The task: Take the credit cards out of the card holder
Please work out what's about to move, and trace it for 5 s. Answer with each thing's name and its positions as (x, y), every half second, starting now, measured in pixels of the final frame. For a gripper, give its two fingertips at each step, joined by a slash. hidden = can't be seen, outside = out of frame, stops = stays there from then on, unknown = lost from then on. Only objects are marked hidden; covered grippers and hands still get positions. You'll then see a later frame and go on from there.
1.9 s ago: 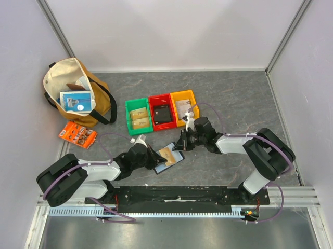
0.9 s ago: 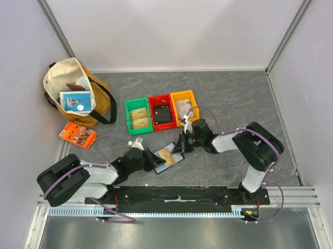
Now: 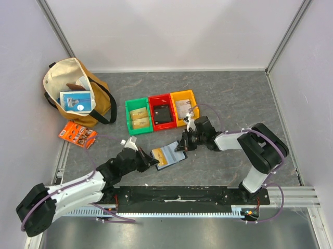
gold credit card: (159, 157) (161, 146) (167, 145) (168, 146) (168, 139) (168, 135) (163, 130) (148, 121) (139, 114) (140, 116) (140, 119)
robot's left gripper: (158, 161)/(158, 161) (158, 151)/(158, 151) (163, 147)/(163, 147) (160, 143)/(162, 148) (146, 131)/(156, 138) (157, 133)/(164, 138) (163, 137)/(163, 137) (142, 124)/(142, 124) (136, 118)/(136, 118) (140, 117)/(140, 117) (139, 120)/(145, 118)
robot's right gripper: (176, 150)/(176, 150) (179, 138)/(186, 134) (174, 142)/(177, 129) (171, 142)/(171, 142) (173, 138)/(173, 138) (173, 133)/(173, 133) (173, 133)/(173, 132) (184, 128)/(193, 122) (198, 124)/(213, 120) (198, 130)/(211, 125) (192, 136)/(205, 130)

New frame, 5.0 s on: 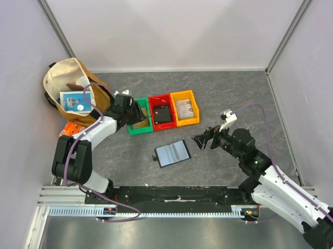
robot's left gripper: (138, 120)/(145, 118) (134, 114)/(145, 110) (157, 147)/(164, 148) (158, 159)/(161, 159) (158, 162)/(160, 162) (160, 162)/(161, 162) (160, 162)/(162, 162) (161, 162)/(162, 162) (162, 162)/(163, 162) (154, 156)/(158, 155) (161, 152)/(166, 151)
robot's right gripper: (192, 136)/(205, 131) (187, 142)/(199, 138) (179, 153)/(190, 150) (178, 154)/(186, 152) (177, 155)/(185, 153) (178, 154)/(184, 152) (179, 152)/(186, 151) (178, 154)/(184, 152) (172, 157)/(177, 155) (160, 159)/(165, 157) (179, 142)/(184, 141)

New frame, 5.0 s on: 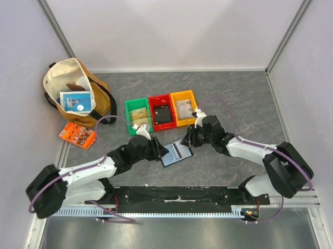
silver credit card with black stripe: (182, 149) (182, 149) (181, 149) (180, 150) (180, 150) (174, 152) (168, 151) (168, 144) (175, 136) (179, 126) (176, 129)
robot's left gripper: (163, 152)/(168, 150) (173, 150)/(176, 149) (175, 152)/(178, 151) (175, 153)/(176, 153) (177, 153)/(177, 153) (171, 156)/(171, 156) (165, 154)/(165, 154) (165, 148)/(165, 148) (171, 142)/(171, 142) (156, 126)/(166, 128) (156, 126)/(168, 122)
robot's right gripper: (180, 143)/(185, 142) (185, 148)/(186, 148) (184, 149)/(185, 149) (184, 149)/(185, 149) (184, 149)/(185, 149) (185, 149)/(185, 149) (183, 147)/(188, 146) (178, 144)/(182, 137) (177, 146)/(177, 146) (182, 134)/(182, 134) (182, 135)/(182, 135)

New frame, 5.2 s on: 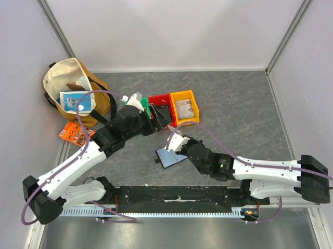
silver credit card with black stripe: (174, 130) (177, 128) (172, 126) (170, 124) (174, 121) (181, 111) (187, 105) (183, 109) stops
robot's left gripper: (159, 126)/(170, 121) (173, 126)/(173, 126) (164, 126)/(164, 126) (164, 124)/(164, 124) (167, 123)/(167, 123) (146, 113)/(154, 113) (121, 111)/(135, 111) (119, 112)/(134, 113) (136, 125)/(148, 126) (148, 154)/(159, 154) (150, 163)/(153, 162)
robot's right gripper: (183, 134)/(183, 134) (183, 133)/(184, 132) (179, 136)/(192, 126) (178, 135)/(184, 130) (179, 128)/(179, 127) (188, 112)/(188, 112) (191, 107)/(191, 107) (186, 116)/(189, 116) (184, 115)/(195, 113) (167, 154)/(180, 145) (164, 163)/(176, 151)

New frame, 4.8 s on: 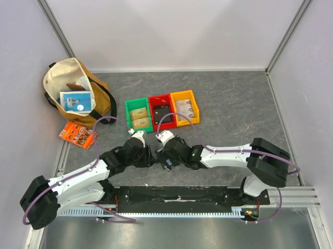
robot's left gripper: (149, 161)/(155, 161) (150, 162)/(155, 162) (151, 161)/(158, 160) (155, 156)/(159, 155) (156, 154)/(156, 154) (155, 155)/(155, 155) (153, 160)/(153, 160) (153, 161)/(153, 161) (152, 161)/(152, 161) (149, 162)/(149, 162) (148, 146)/(156, 145)
robot's right gripper: (165, 162)/(177, 151) (164, 162)/(175, 152) (166, 160)/(173, 153) (168, 157)/(173, 153) (179, 147)/(185, 144) (179, 147)/(188, 141) (163, 161)/(173, 151) (164, 159)/(173, 151) (169, 149)/(179, 142) (180, 146)/(188, 141) (174, 144)/(177, 142)

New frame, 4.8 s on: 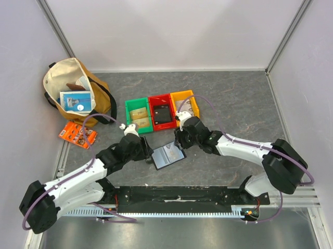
silver credit card: (173, 153) (173, 152) (171, 153) (171, 153) (172, 153) (172, 153) (172, 153) (170, 153) (168, 153) (161, 156) (164, 149)
robot's left gripper: (145, 152)/(152, 151) (158, 145)/(163, 144) (161, 156)/(164, 154) (166, 155)/(169, 154) (167, 156)/(170, 154) (169, 154)/(171, 152) (171, 153)/(172, 152) (169, 155)/(169, 155) (167, 154)/(167, 154) (158, 159)/(158, 159) (161, 149)/(161, 149)
robot's right gripper: (175, 143)/(180, 140) (177, 148)/(177, 148) (178, 150)/(178, 150) (178, 151)/(178, 151) (178, 151)/(178, 151) (178, 151)/(178, 151) (178, 151)/(178, 151) (177, 151)/(177, 151) (177, 151)/(177, 151) (179, 150)/(180, 150) (179, 141)/(185, 131)

